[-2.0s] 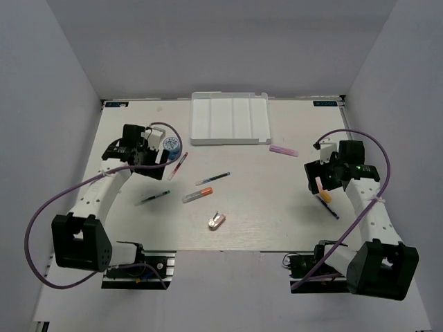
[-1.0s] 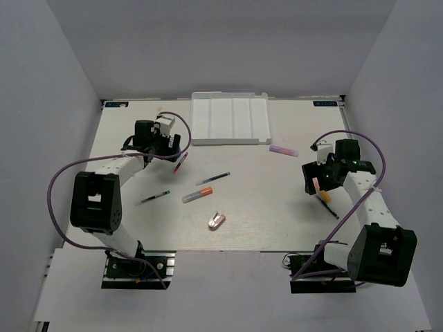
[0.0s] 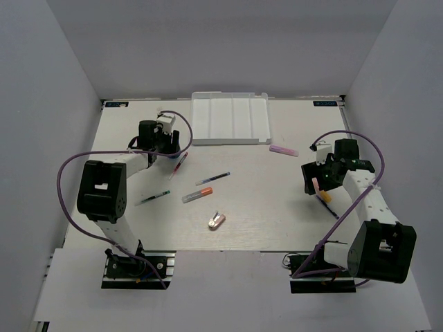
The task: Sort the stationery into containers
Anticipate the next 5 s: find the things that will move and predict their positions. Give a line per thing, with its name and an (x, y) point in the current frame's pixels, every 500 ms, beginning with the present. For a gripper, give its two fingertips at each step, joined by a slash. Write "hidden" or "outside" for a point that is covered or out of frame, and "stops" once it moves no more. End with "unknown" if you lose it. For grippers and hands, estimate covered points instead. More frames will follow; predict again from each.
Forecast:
blue round jar: (172, 147) (169, 136) (188, 102) (201, 104) (200, 108) hidden (200, 110) stops
purple-pink highlighter: (284, 151) (284, 151) (284, 151) (284, 151) (284, 151) (284, 151) (284, 151) (284, 151) (284, 151) (284, 151) (282, 171)
robot's left gripper: (164, 144)/(178, 148) (160, 132)/(175, 135) (176, 97)/(190, 101) (193, 101)/(206, 105) (193, 101)/(206, 104) (193, 106)/(206, 110) (192, 100)/(210, 105) (187, 86)/(205, 92) (192, 123)/(206, 127) (192, 124)/(206, 128) (188, 126)/(203, 130)
robot's right gripper: (306, 191)/(325, 185) (305, 190)/(324, 185) (304, 191)/(322, 185) (304, 190)/(323, 185) (304, 190)/(323, 185) (304, 189)/(323, 184) (305, 183)/(324, 178) (307, 146)/(318, 138) (288, 152)/(294, 143) (285, 155)/(289, 149) (284, 176)/(286, 172)

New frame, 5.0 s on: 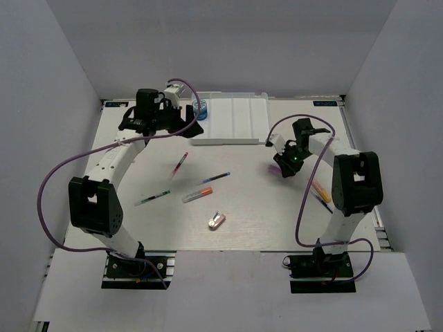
purple-pink highlighter: (282, 172) (246, 121) (259, 112) (258, 123) stops
yellow-capped peach highlighter: (321, 190) (321, 190) hidden hidden (321, 190) (321, 190) (321, 190) (321, 190) (320, 189) (324, 186) (321, 147)
robot's left gripper: (188, 126)/(203, 130) (181, 127)/(198, 130) (177, 128)/(194, 131) (177, 130)/(194, 132) (179, 133)/(197, 137) (183, 136)/(199, 142) (184, 136)/(199, 143) (187, 135)/(201, 142) (187, 135)/(202, 142) (188, 136)/(202, 142) (199, 116)/(209, 129)
robot's right gripper: (284, 176)/(286, 172) (248, 128)/(252, 127) (254, 115)/(259, 115) (256, 123)/(264, 123) (259, 122)/(270, 121) (309, 167)/(317, 164) (319, 185)/(327, 182) (319, 194)/(329, 189) (325, 196)/(332, 193) (327, 196)/(331, 194) (324, 160)/(328, 158)

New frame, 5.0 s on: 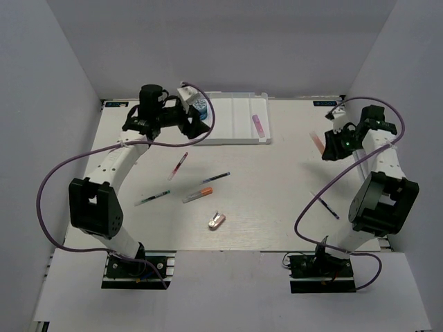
yellow-capped peach highlighter: (320, 146) (282, 166) (268, 183) (265, 184) (261, 185) (275, 137) (260, 110) (259, 113) (255, 126) stops
robot's left gripper: (202, 115)/(211, 128) (261, 168)/(254, 184) (268, 179)/(259, 190) (266, 183)/(261, 188) (262, 183)/(260, 187) (275, 127)/(277, 130) (256, 107)/(259, 107) (260, 114)/(262, 114) (255, 115)/(267, 115) (217, 81)/(233, 77) (152, 123)/(168, 115)
robot's right gripper: (322, 158)/(326, 156) (285, 177)/(287, 177) (272, 191)/(273, 191) (268, 193)/(269, 192) (267, 186)/(272, 185) (311, 127)/(328, 126) (312, 151)/(329, 151) (313, 155)/(329, 154) (314, 160)/(330, 156) (279, 163)/(288, 151) (227, 220)/(224, 205)

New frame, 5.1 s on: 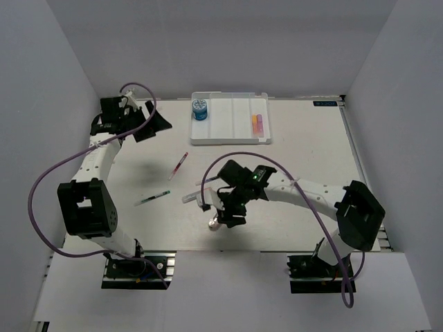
robot's left gripper: (155, 133)/(170, 125) (161, 137)/(173, 133) (161, 143)/(173, 139) (160, 146)/(172, 143) (166, 151)/(175, 149) (173, 169)/(179, 169) (189, 191)/(191, 191) (195, 195)/(197, 196) (197, 196)/(199, 197) (198, 198)/(200, 199) (200, 201)/(201, 201)
robot's right gripper: (228, 226)/(224, 212) (220, 220)/(217, 207) (193, 201)/(190, 190) (198, 201)/(196, 192) (199, 198)/(198, 194) (203, 192)/(201, 187) (206, 198)/(204, 193) stops

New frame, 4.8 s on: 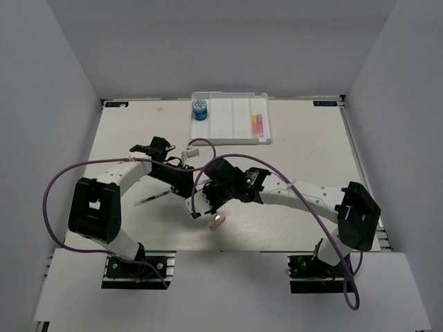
orange-capped grey highlighter: (199, 197) (201, 197) (207, 198) (228, 126) (260, 98) (264, 108) (264, 105) (265, 110) (266, 113) hidden (266, 125)
robot's left gripper: (199, 200)/(201, 201) (202, 202)/(203, 203) (203, 202)/(204, 202) (216, 150)/(219, 150) (260, 95)/(263, 96) (262, 115)/(265, 115) (262, 113)/(265, 113) (263, 120)/(266, 120) (265, 123)/(268, 123) stops
robot's right gripper: (206, 199)/(204, 195) (211, 202)/(206, 191) (220, 191)/(219, 177) (270, 162)/(281, 155) (289, 165)/(301, 164) (289, 166)/(299, 164) (288, 168)/(298, 166) stops

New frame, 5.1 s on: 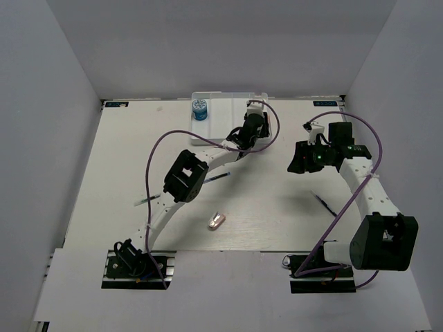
small pink stapler: (217, 221) (217, 221) (217, 221) (217, 221) (217, 221) (216, 221) (232, 169) (244, 125) (247, 127) stops
robot's left gripper: (259, 124)/(267, 124) (205, 115)/(218, 121) (190, 206)/(198, 211) (202, 209)/(209, 212) (212, 212)/(219, 216) (213, 215)/(214, 215) (227, 168)/(228, 168) (238, 122)/(239, 121) (242, 128)/(243, 127) stops
robot's right gripper: (288, 169)/(297, 168) (290, 176)/(298, 173) (290, 180)/(299, 177) (290, 182)/(299, 178) (291, 182)/(300, 178) (291, 182)/(301, 178) (288, 165)/(300, 162) (264, 126)/(274, 124) (246, 125)/(257, 123) (245, 125)/(252, 124) (246, 131)/(251, 130)

